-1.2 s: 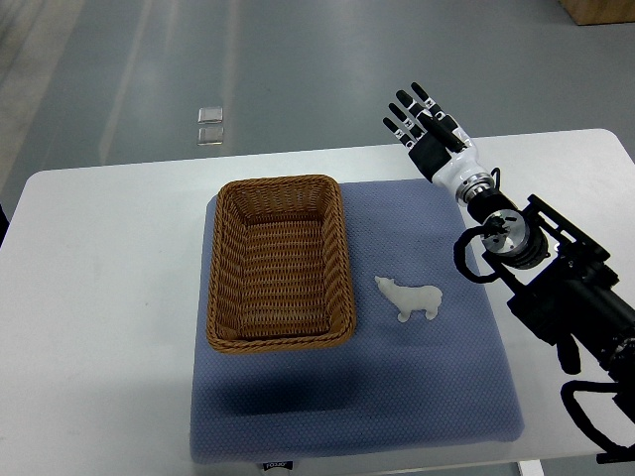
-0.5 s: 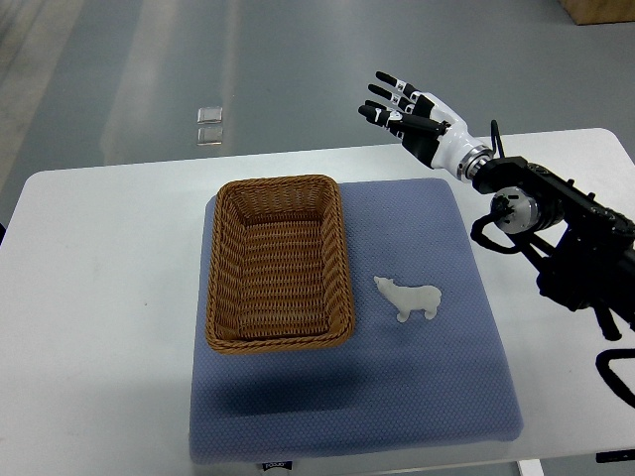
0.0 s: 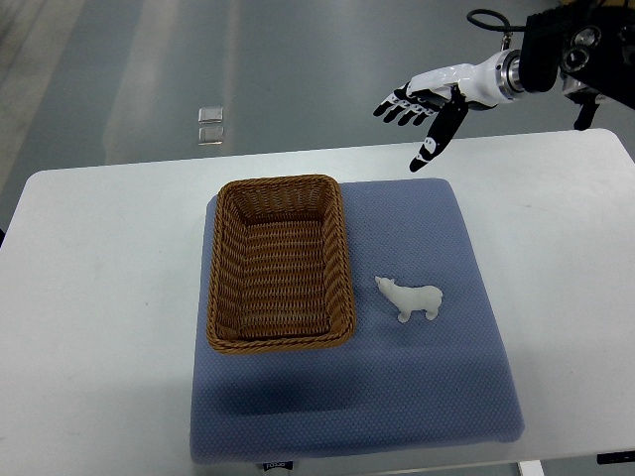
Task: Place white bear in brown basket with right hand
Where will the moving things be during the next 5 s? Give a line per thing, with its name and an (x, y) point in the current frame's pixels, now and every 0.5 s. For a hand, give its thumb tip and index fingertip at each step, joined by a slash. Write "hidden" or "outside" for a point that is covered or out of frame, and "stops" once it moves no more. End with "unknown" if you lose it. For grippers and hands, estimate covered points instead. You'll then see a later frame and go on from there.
white toy bear: (410, 298) (410, 298) (410, 298) (410, 298) (410, 298) (410, 298) (413, 295) (430, 195) (389, 150) (320, 164) (270, 223)
black and white robot hand: (413, 169)/(375, 114) (425, 208)/(377, 156) (429, 264)/(382, 214) (424, 294)/(381, 244) (421, 305)/(384, 259) (418, 317)/(387, 274) (418, 308)/(398, 276) (437, 208)/(417, 175) (398, 165)/(378, 131) (328, 179)/(308, 147) (275, 236)/(257, 207)

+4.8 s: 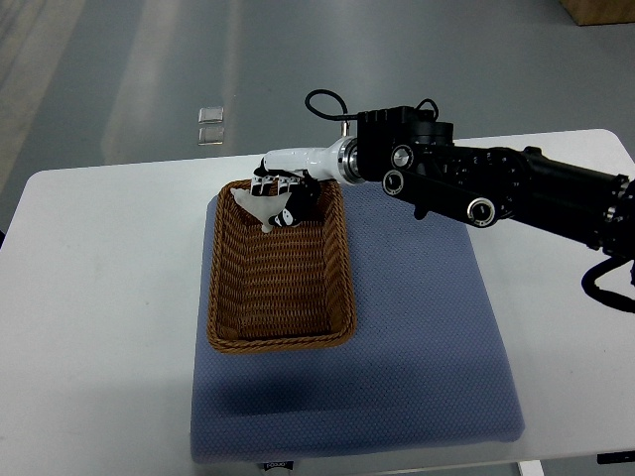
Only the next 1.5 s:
white toy bear: (266, 208) (276, 244) stops
black and white robot hand: (272, 222)/(253, 192) (280, 258)/(264, 229) (290, 218)/(264, 161) (291, 143)/(279, 75)

